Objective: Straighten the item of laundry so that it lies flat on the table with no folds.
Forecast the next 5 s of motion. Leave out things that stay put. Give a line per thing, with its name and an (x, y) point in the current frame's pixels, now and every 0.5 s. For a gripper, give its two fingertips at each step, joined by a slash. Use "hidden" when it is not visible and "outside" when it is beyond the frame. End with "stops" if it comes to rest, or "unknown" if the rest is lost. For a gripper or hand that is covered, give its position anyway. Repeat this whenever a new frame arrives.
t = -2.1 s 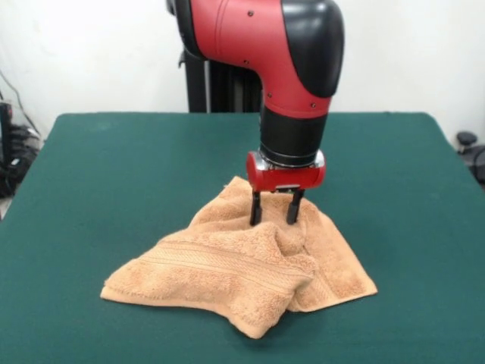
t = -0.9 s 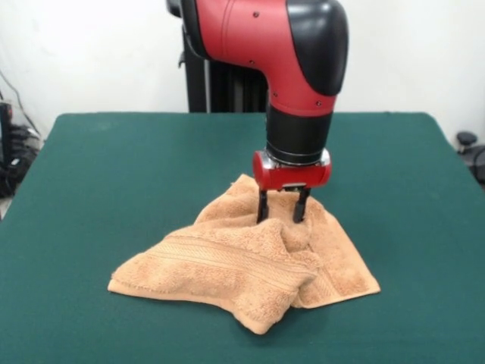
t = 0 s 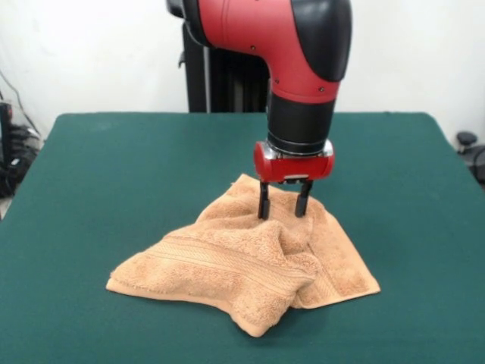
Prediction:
gripper: (299, 217)/(272, 219) (302, 220)/(275, 222) (318, 223)/(289, 226) (338, 221)/(307, 226) (357, 224)/(320, 228) (363, 229)/(326, 232) (355, 241)/(320, 243) (350, 247)/(316, 249) (355, 249)/(321, 251) (361, 250)/(327, 252) (346, 272)/(313, 273)

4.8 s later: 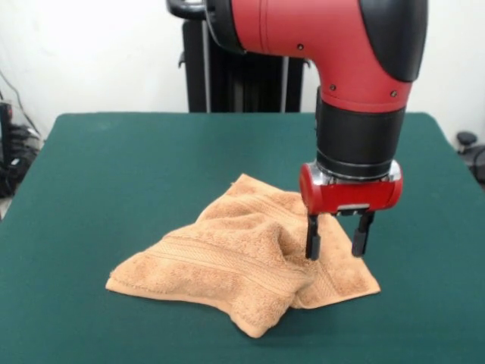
orange towel: (248, 257) (246, 262) (244, 267) (242, 267) (236, 258) (210, 247) (203, 246) (202, 250) stops
gripper: (358, 257)/(325, 259) (333, 295)/(301, 296) (335, 314)/(302, 316) (329, 316)/(296, 317) (267, 311)/(234, 311) (164, 272)/(130, 269) (152, 257)/(119, 254) (178, 250)/(144, 248) (243, 237)/(207, 234) (240, 223)/(202, 219) (233, 222)/(195, 218)

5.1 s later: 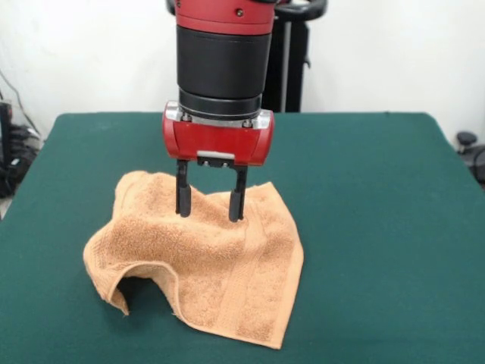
gripper: (233, 222)/(195, 218) (223, 221)/(186, 217) (204, 220)/(167, 215) (182, 217)/(147, 212) (182, 216)/(147, 211) (187, 228)/(153, 223) (206, 253)/(178, 249) (205, 257)/(176, 253) (205, 257)/(176, 253) (205, 230)/(175, 226) (214, 160)/(181, 157)

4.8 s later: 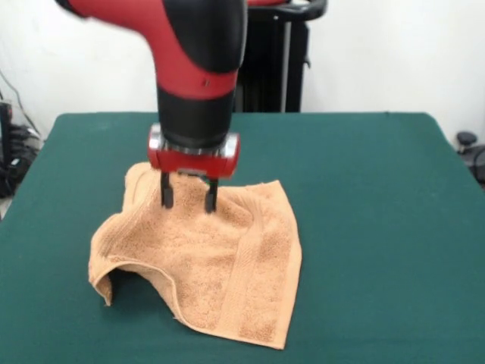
orange towel: (204, 249) (204, 249) (204, 249) (204, 249) (204, 249) (204, 249) (204, 249) (204, 249) (204, 249) (201, 251) (194, 257)
gripper: (207, 217)/(176, 214) (215, 151)/(181, 147) (197, 145)/(162, 140) (133, 158)/(97, 151) (115, 165)/(79, 158) (122, 167)/(86, 160) (124, 175)/(88, 168) (139, 196)/(104, 190) (157, 213)/(124, 208) (164, 276)/(131, 272) (164, 304)/(132, 300)

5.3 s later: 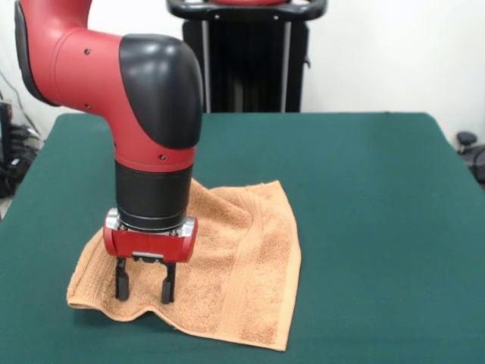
gripper: (165, 305)/(132, 302) (165, 305)/(132, 302) (156, 291)/(123, 288) (128, 267)/(94, 262) (119, 260)/(83, 256) (130, 259)/(93, 255) (152, 258)/(116, 254) (157, 258)/(121, 254) (166, 264)/(132, 261) (171, 267)/(138, 264) (173, 267)/(140, 265)

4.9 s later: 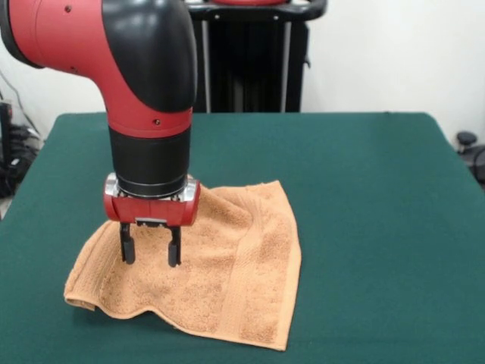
gripper: (172, 267)/(139, 264) (182, 269)/(149, 266) (214, 275)/(183, 274) (214, 277)/(183, 277) (214, 277)/(183, 277) (215, 277)/(184, 276) (216, 277)/(186, 276) (236, 278)/(205, 278) (284, 280)/(253, 281) (306, 280)/(275, 282) (306, 274)/(275, 276)

